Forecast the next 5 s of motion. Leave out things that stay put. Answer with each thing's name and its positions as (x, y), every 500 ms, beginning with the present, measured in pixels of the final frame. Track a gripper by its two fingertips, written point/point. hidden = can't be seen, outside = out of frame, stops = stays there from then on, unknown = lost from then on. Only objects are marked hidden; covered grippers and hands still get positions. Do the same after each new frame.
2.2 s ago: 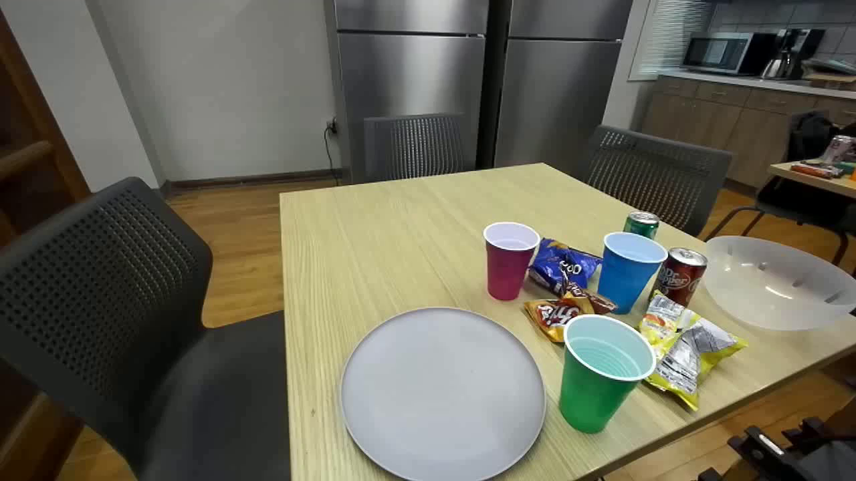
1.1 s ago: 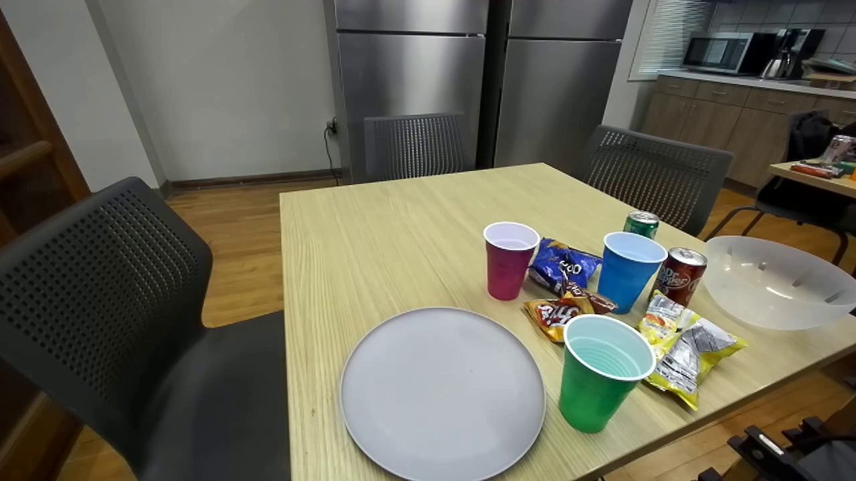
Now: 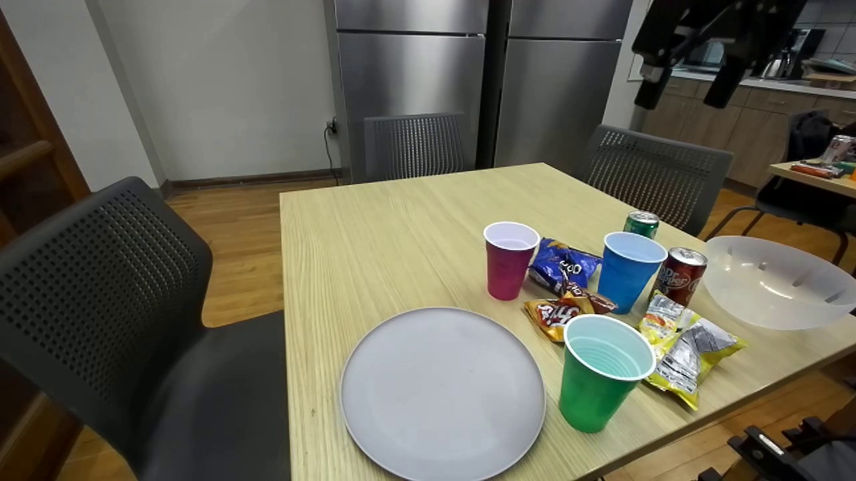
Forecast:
gripper: (708, 104)/(648, 107) (689, 109)/(628, 113) (685, 109)/(625, 112) (653, 132)/(596, 136) (617, 151)/(561, 156) (586, 168)/(531, 174) (566, 190)/(514, 197) (563, 214)/(513, 223) (570, 229)/(521, 240) (560, 237)/(525, 246) (539, 242)/(532, 244)

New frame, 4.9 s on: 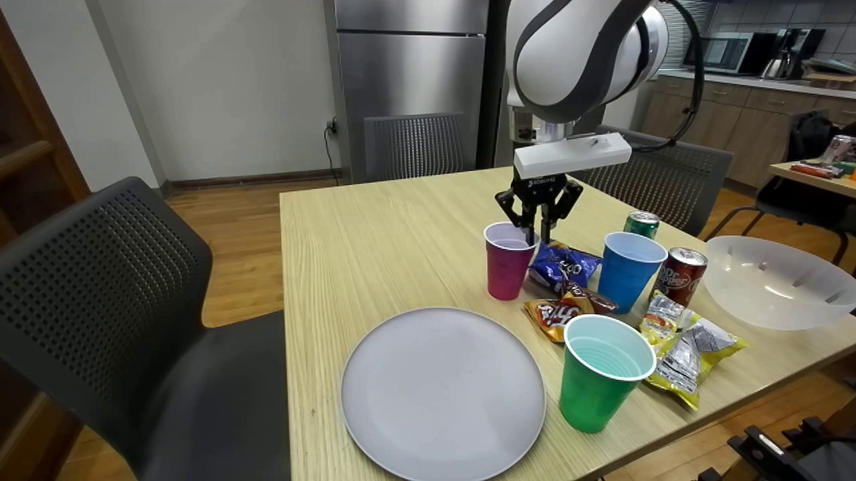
pink plastic cup: (510, 259) (505, 259) (504, 254) (496, 243) (473, 247) (444, 267) (416, 287) (406, 305) (395, 317) (390, 325) (394, 326)
gripper: (544, 241)/(529, 244) (530, 238)/(527, 239) (527, 233)/(524, 234) (517, 218)/(514, 219) (494, 213)/(490, 214) (458, 232)/(454, 233) (435, 256)/(431, 257) (427, 272)/(423, 274) (415, 284)/(411, 286) (408, 293)/(404, 294) (410, 294)/(406, 296)

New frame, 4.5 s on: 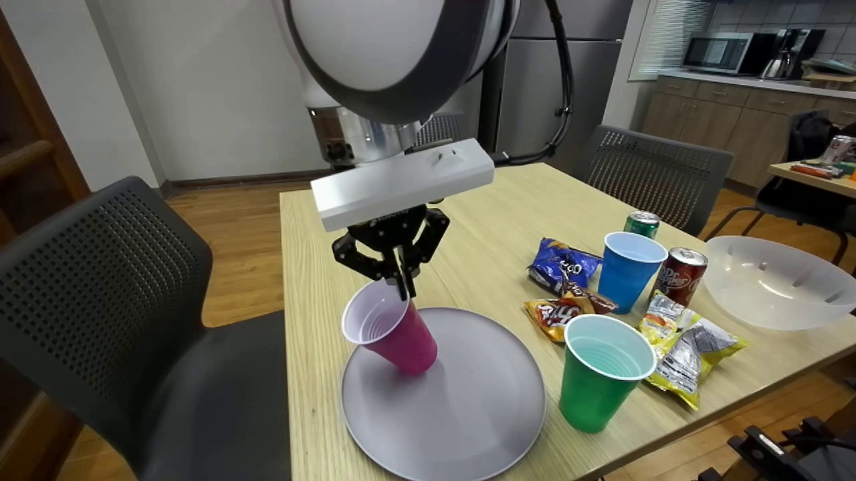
pink plastic cup: (389, 326) (394, 326) (399, 325) (404, 325) (413, 324) (421, 324) stops
gripper: (408, 293)/(404, 295) (411, 294)/(407, 295) (420, 291)/(416, 293) (428, 289)/(424, 291) (437, 288)/(426, 293) (462, 280)/(416, 301) (479, 269)/(417, 297) (508, 234)/(441, 258) (569, 245)/(495, 268) (625, 299)/(540, 321) (650, 333)/(561, 351)

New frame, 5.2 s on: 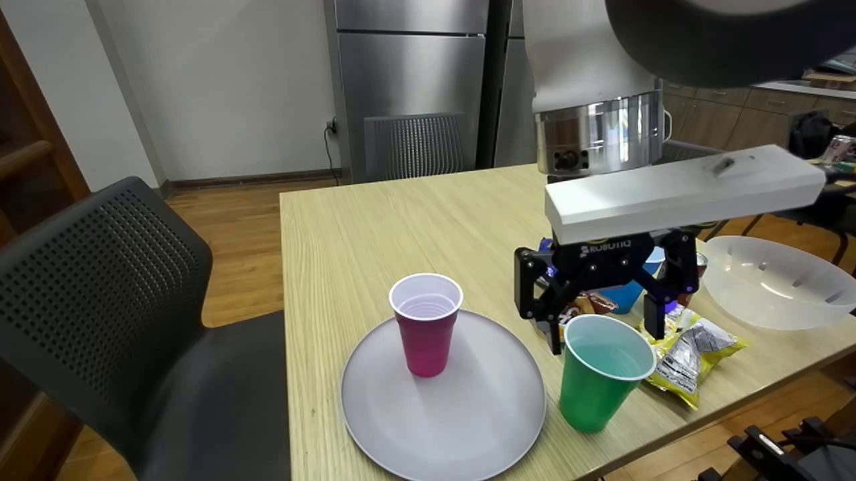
green plastic cup: (602, 371) (602, 371) (602, 371) (602, 371) (602, 371) (601, 371) (596, 369) (599, 360) (597, 356) (571, 366) (545, 377)
gripper: (648, 331)/(559, 348) (645, 329)/(558, 347) (614, 328)/(534, 345) (601, 346)/(524, 362) (593, 364)/(534, 376) (572, 372)/(557, 375) (565, 372)/(563, 373) (570, 359)/(567, 359) (567, 357)/(565, 358) (553, 366)/(550, 367) (523, 385)/(521, 386)

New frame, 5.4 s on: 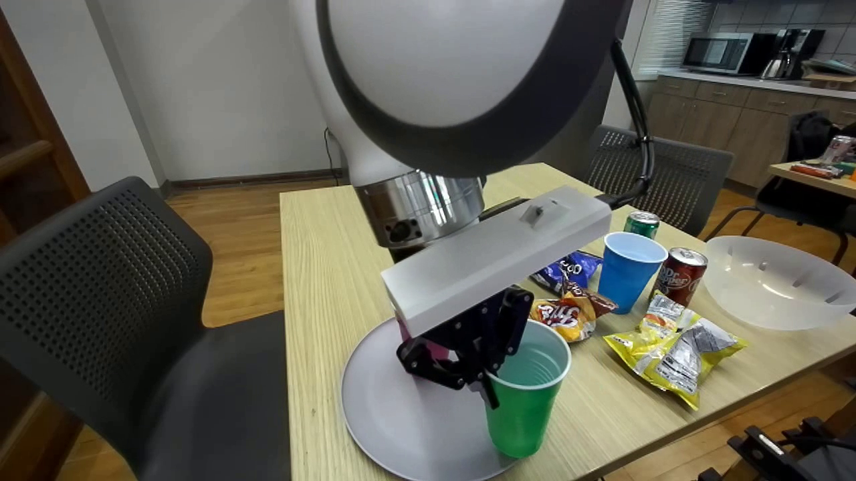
green plastic cup: (524, 386) (495, 392) (470, 393) (451, 387) (440, 385) stops
gripper: (494, 397)/(492, 399) (466, 408)/(464, 410) (438, 411)/(436, 413) (420, 404)/(418, 406) (409, 396)/(407, 398) (425, 386)/(388, 413) (428, 361)/(357, 412) (420, 325)/(346, 371) (462, 277)/(394, 308) (520, 237)/(460, 252) (575, 213)/(518, 221)

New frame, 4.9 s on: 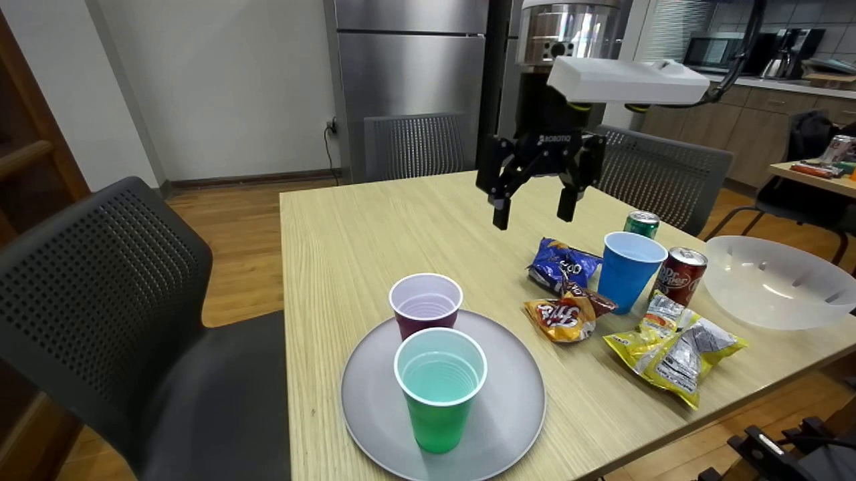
gripper: (561, 218)/(504, 227) (617, 203)/(559, 208) (654, 194)/(595, 194) (669, 197)/(609, 196) (689, 213)/(628, 211) (709, 233)/(645, 230) (722, 247)/(655, 243) (727, 254)/(658, 247) (722, 259)/(654, 250) (706, 265)/(641, 253) (689, 271)/(630, 260)

